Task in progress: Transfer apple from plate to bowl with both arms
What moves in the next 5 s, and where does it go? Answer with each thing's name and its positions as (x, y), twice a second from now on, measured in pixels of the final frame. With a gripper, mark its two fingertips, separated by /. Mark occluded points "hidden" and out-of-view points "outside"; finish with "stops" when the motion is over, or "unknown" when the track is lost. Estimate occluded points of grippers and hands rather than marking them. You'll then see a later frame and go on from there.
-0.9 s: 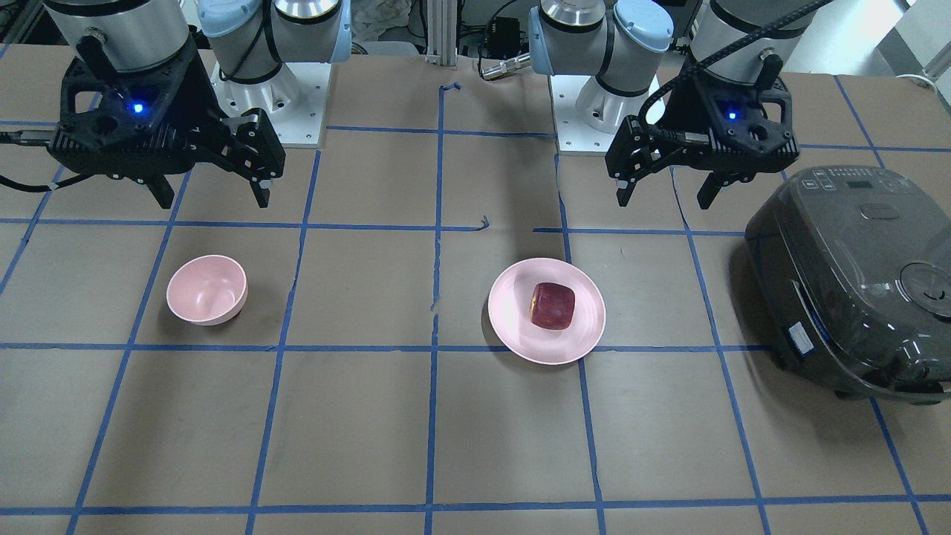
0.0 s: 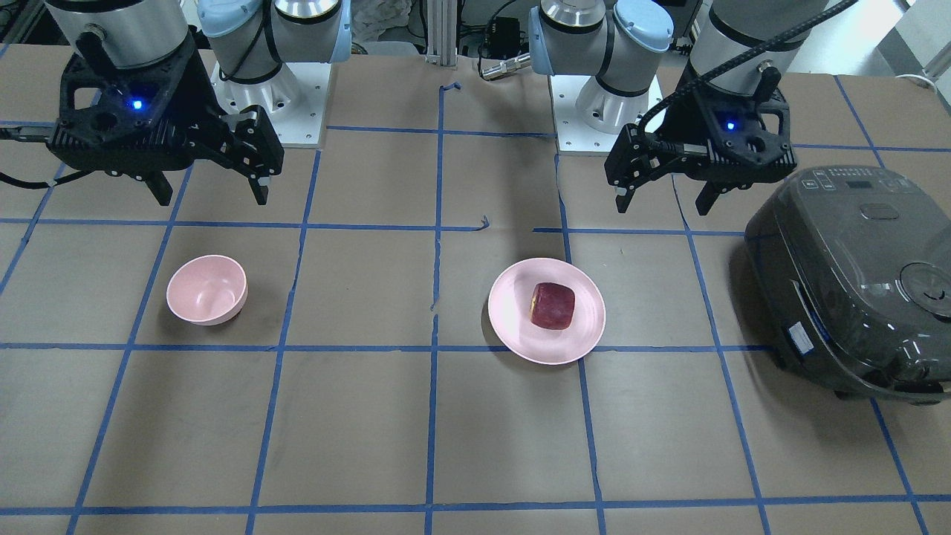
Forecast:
small pink bowl: (207, 288) (207, 288) (207, 288) (207, 288) (207, 288) (207, 288) (207, 288) (215, 289) (274, 295) (326, 299) (343, 293)
robot's left gripper: (696, 211)/(624, 208) (698, 216)/(625, 213) (698, 213)/(626, 210) (700, 215)/(628, 212) (686, 228)/(617, 225) (629, 286)/(570, 283) (587, 304)/(533, 299) (578, 322)/(527, 316) (573, 327)/(525, 324) (570, 330)/(531, 327) (560, 331)/(518, 332)
robot's right gripper: (260, 198)/(173, 198) (254, 200)/(167, 200) (252, 202)/(166, 203) (255, 200)/(169, 200) (241, 211)/(156, 212) (187, 290)/(114, 290) (188, 304)/(135, 306) (195, 296)/(169, 297) (200, 305)/(198, 305) (303, 299)/(301, 299) (331, 286)/(325, 286)

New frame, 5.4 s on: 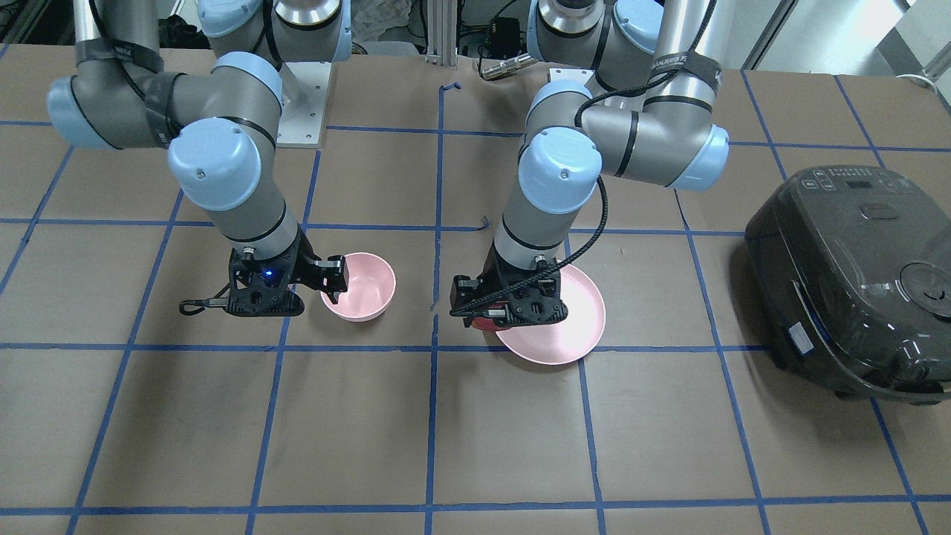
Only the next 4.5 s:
dark red apple: (492, 309) (419, 296) (372, 291) (349, 292) stops
robot's left gripper: (510, 324)/(467, 327) (438, 312)/(394, 314) (375, 295)/(331, 296) (369, 293)/(324, 293) (379, 290)/(324, 290) (452, 281)/(394, 279) (586, 272)/(526, 271) (680, 210)/(611, 208) (696, 206)/(625, 204) (701, 205)/(630, 203)
robot's right gripper: (333, 296)/(292, 296) (302, 244)/(232, 242) (277, 192)/(195, 190) stops

